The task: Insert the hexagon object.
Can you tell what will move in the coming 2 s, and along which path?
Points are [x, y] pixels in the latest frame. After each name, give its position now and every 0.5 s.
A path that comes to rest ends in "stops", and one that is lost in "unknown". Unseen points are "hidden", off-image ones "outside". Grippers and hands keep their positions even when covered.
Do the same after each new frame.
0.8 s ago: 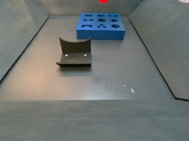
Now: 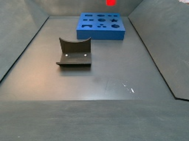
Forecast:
red hexagonal peg: [111, 2] [118, 7] [119, 10] [118, 12] [117, 16]

